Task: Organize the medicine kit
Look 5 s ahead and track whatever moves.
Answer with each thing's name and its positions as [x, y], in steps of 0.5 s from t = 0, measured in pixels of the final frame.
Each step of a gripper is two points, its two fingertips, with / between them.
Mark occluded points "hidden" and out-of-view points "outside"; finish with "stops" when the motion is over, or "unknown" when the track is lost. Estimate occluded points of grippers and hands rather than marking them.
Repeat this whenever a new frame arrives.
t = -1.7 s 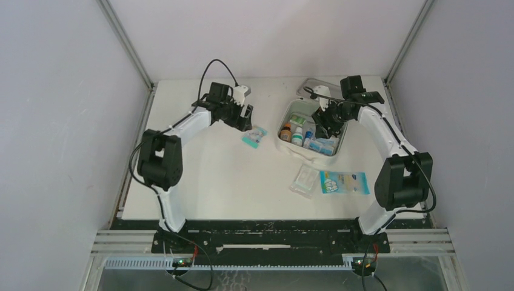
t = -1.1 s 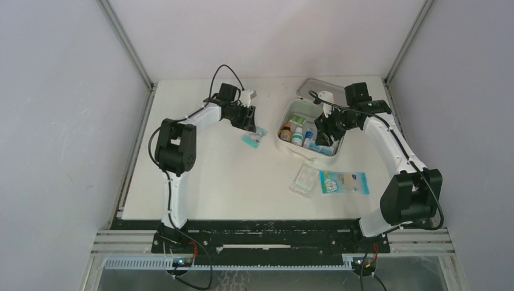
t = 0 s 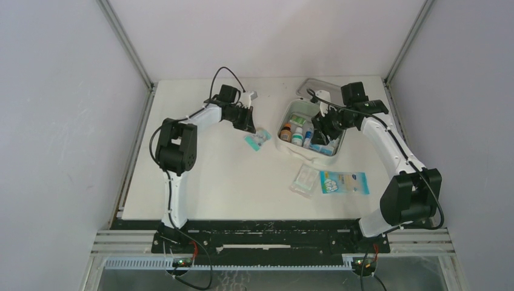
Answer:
small teal-edged packet: [258, 140] [256, 143] [255, 147] [255, 147] [255, 147] [254, 146] [254, 143] [265, 138] [273, 136] [290, 128] [311, 134]
robot's left gripper: [255, 132]/[255, 132] [254, 126]/[254, 126] [259, 139]/[263, 142] [277, 159]/[288, 169] [251, 136]/[266, 150] [251, 141]/[262, 151] [252, 139]/[259, 146] [262, 124]/[268, 135] [268, 129]/[273, 140] [263, 121]/[273, 141] [256, 122]/[268, 143]
robot's right gripper: [311, 142]/[317, 135] [298, 134]/[303, 128] [299, 136]/[304, 131] [324, 133]/[332, 128] [324, 136]/[332, 132] [325, 136]/[333, 131] [318, 131]/[325, 126] [287, 131]/[293, 128] [275, 128]/[278, 128] [283, 124]/[283, 124] [321, 128]/[322, 128]

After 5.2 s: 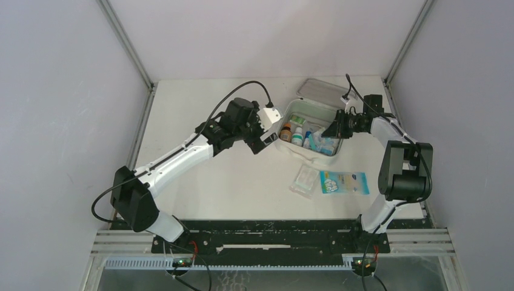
small teal-edged packet: [319, 140] [324, 145] stops
white gauze packet: [305, 180] [305, 180] [305, 180] [305, 180] [305, 180] [305, 180] [305, 180] [305, 180] [305, 180] [304, 180] [297, 173]
robot's left gripper: [256, 122]/[268, 143] [256, 121]/[268, 142] [255, 121]/[267, 141] [254, 121]/[266, 142] [251, 123]/[263, 144] [251, 123]/[263, 144] [260, 131]/[272, 151] [284, 163]/[295, 181] [298, 166]/[309, 183] [298, 173]/[303, 182] [295, 176]/[295, 177]
robot's right gripper: [323, 135]/[324, 136] [324, 145]/[329, 145] [323, 137]/[330, 134] [320, 141]/[325, 138] [320, 145]/[324, 142] [319, 147]/[325, 144] [321, 140]/[332, 135] [334, 132]/[346, 130] [337, 134]/[348, 132] stops

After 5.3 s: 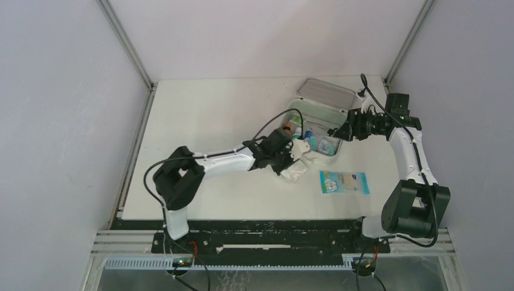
white gauze packet: [294, 170] [299, 154] [305, 138] [310, 123] stops
robot's left gripper: [287, 167]/[287, 167] [277, 150]/[277, 150] [276, 150]/[276, 150] [259, 129]/[264, 138] [257, 127]/[263, 137] [257, 127]/[264, 137] [256, 125]/[263, 136] [248, 118]/[260, 134] [236, 114]/[253, 132] stops
robot's right gripper: [333, 135]/[342, 132] [300, 142]/[306, 137] [288, 143]/[289, 142] [315, 116]/[315, 116] [320, 115]/[320, 115] [314, 117]/[315, 118] [321, 111]/[329, 116] [333, 121]/[348, 118] [338, 164]/[350, 153] [338, 167]/[351, 158] [328, 156]/[338, 146]

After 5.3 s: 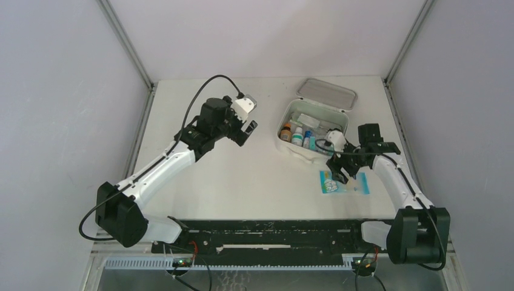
blue cotton swab bag: [345, 182] [344, 183] [343, 184] [333, 187] [307, 172] [279, 170] [271, 171] [269, 171] [263, 168] stops
robot's left gripper: [233, 115]/[250, 131] [232, 114]/[249, 131] [232, 114]/[249, 131] [234, 114]/[249, 132] [248, 133]/[253, 155] [252, 146]/[248, 171] [261, 162]/[257, 176] [259, 167]/[259, 168] [251, 163]/[251, 164] stops
robot's right gripper: [333, 178]/[341, 164] [340, 192]/[347, 174] [339, 192]/[344, 176] [332, 193]/[333, 185] [306, 173]/[306, 167] [275, 174]/[274, 169] [269, 175]/[267, 170] [270, 176]/[268, 167] [300, 141]/[307, 131] [334, 124]/[348, 120] [342, 128]/[346, 127]

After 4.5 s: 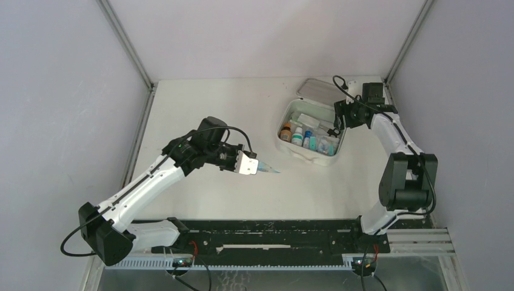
small teal-edged packet: [325, 147] [325, 147] [325, 149] [323, 150] [318, 154] [310, 160] stops
white gauze packet: [308, 121] [308, 121] [309, 122] [309, 123] [303, 127] [295, 132] [292, 133] stops
white medicine case with hinged lid: [316, 121] [316, 121] [316, 123] [316, 124] [310, 127] [302, 132] [300, 133] [300, 133] [299, 132] [300, 124] [301, 119]
robot's left gripper: [249, 161]/[249, 163] [248, 160]/[248, 162] [248, 160]/[247, 161] [247, 160]/[247, 161] [246, 158]/[245, 159] [244, 157]/[244, 159] [243, 155]/[242, 157] stops
robot's right gripper: [335, 125]/[348, 121] [342, 128]/[346, 127] [343, 131]/[346, 131] [343, 135]/[346, 134] [331, 143]/[333, 142] [324, 145]/[338, 145] [329, 122]/[341, 130] [332, 110]/[341, 121] [332, 103]/[337, 113] [332, 98]/[336, 106] [332, 95]/[336, 99]

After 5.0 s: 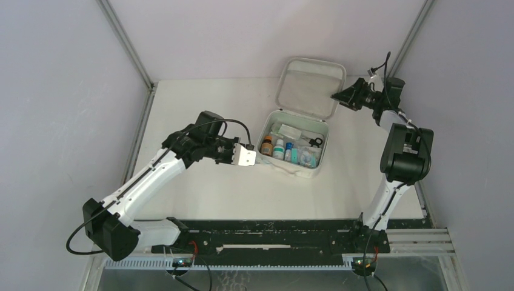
small teal-edged packet: [308, 159] [308, 158] [308, 158] [308, 158] [307, 159] [304, 162] [300, 167] stops
blue cotton swab bag: [258, 159] [258, 159] [258, 159] [258, 159] [256, 151] [259, 136] [279, 113] [292, 105] [299, 107] [306, 108] [305, 111]
white medicine case with hinged lid: [301, 119] [300, 116] [299, 115] [299, 116] [298, 118] [296, 124] [294, 132] [293, 137] stops
robot's left gripper: [241, 154]/[241, 155] [241, 154]/[241, 156] [240, 154]/[240, 155] [240, 153]/[240, 155] [240, 149]/[239, 150] [244, 132]/[244, 133] [262, 104]/[262, 106] [277, 97]/[277, 99] [279, 96]/[279, 97] [293, 99]/[293, 103] [292, 89]/[293, 109]
robot's right gripper: [332, 96]/[336, 100] [330, 86]/[335, 86] [329, 80]/[333, 79] [327, 79]/[331, 78] [326, 78]/[328, 78] [325, 91]/[326, 90] [321, 103]/[322, 102] [321, 106]/[321, 105] stops

